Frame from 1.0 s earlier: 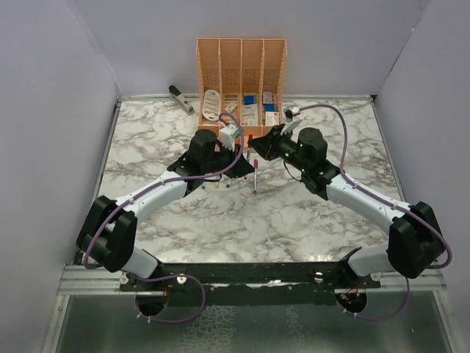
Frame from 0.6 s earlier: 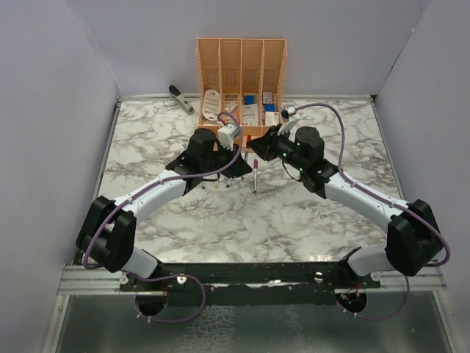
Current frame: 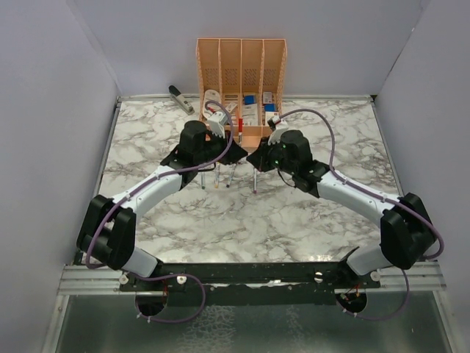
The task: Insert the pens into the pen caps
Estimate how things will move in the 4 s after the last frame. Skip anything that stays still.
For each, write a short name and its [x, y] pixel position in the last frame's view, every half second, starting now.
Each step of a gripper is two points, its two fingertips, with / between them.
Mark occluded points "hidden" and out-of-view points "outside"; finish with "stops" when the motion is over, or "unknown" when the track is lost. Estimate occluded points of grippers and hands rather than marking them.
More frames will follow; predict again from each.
white pen with red end: [240, 143] [239, 160] [240, 169] [242, 171] [245, 176] [249, 181] stops
red pen cap: [240, 125] [241, 141] [243, 150] [245, 153] [246, 159] [248, 166] stops
robot's left gripper: [246, 152]/[247, 152] [245, 159]/[246, 159] [244, 174]/[246, 174] [245, 179]/[246, 179] [243, 182]/[247, 182] [243, 182]/[247, 181] [229, 162]/[248, 163] [159, 154]/[179, 146] [136, 168]/[157, 159]
robot's right gripper: [247, 159]/[247, 159] [259, 160]/[261, 160] [279, 149]/[281, 149] [280, 150]/[282, 150] [280, 150]/[282, 150] [280, 150]/[282, 150] [298, 144]/[307, 146] [349, 149]/[358, 155] [355, 155]/[365, 162]

